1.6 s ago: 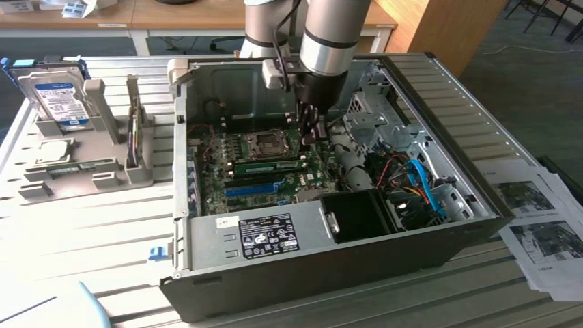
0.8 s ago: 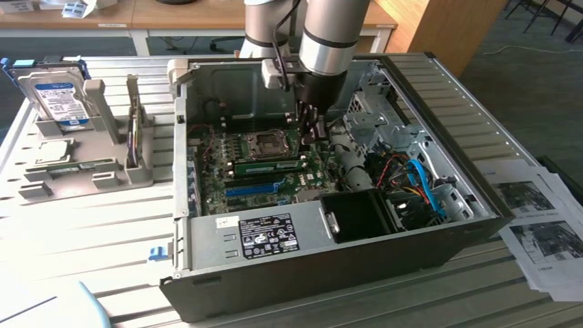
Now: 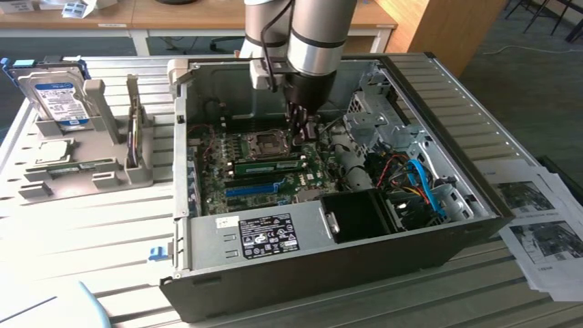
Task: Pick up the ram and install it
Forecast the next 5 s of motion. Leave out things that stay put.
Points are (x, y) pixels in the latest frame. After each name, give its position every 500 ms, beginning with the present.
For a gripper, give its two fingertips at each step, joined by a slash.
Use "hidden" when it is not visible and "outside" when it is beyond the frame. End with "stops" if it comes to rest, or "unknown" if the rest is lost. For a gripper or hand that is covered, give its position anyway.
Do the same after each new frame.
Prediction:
black robot gripper: (290, 156)/(297, 152) (283, 156)/(290, 153) (276, 157)/(283, 153) (269, 157)/(276, 153) (262, 158)/(269, 154) (256, 158)/(263, 154) (249, 158)/(257, 155) (246, 159)/(253, 155) stops

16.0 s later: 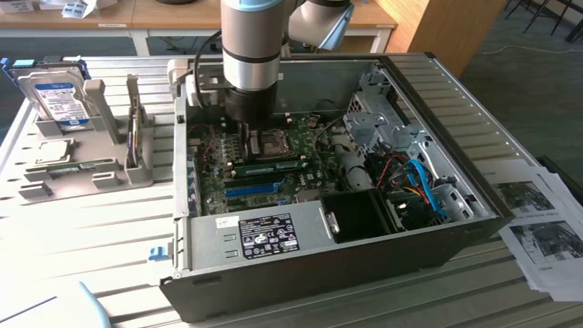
black robot gripper: (243, 163)/(251, 160) (243, 161)/(251, 157) (244, 158)/(251, 155) (244, 156)/(251, 152) (244, 153)/(251, 149) (244, 150)/(252, 145) (244, 147)/(252, 142) (244, 143)/(252, 138) (245, 138)/(253, 133) (245, 133)/(253, 128) (245, 129)/(253, 124)

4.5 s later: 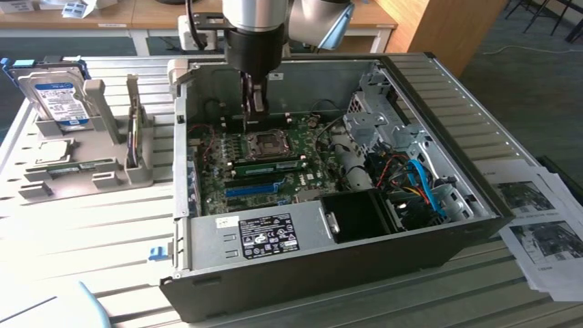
black robot gripper: (245, 133)/(253, 128) (245, 129)/(253, 124) (245, 125)/(253, 121) (245, 123)/(253, 118) (245, 121)/(254, 116) (246, 120)/(254, 115) (246, 119)/(254, 114) (249, 118)/(257, 113) (253, 118)/(261, 113) (258, 118)/(266, 112) (262, 117)/(270, 112)

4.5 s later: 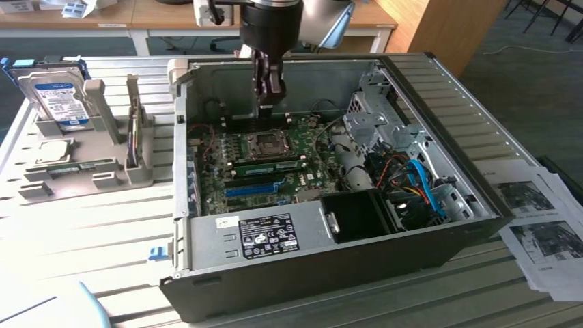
black robot gripper: (258, 118)/(266, 112) (262, 117)/(270, 112) (266, 117)/(274, 111) (269, 116)/(277, 111) (270, 116)/(278, 110) stops

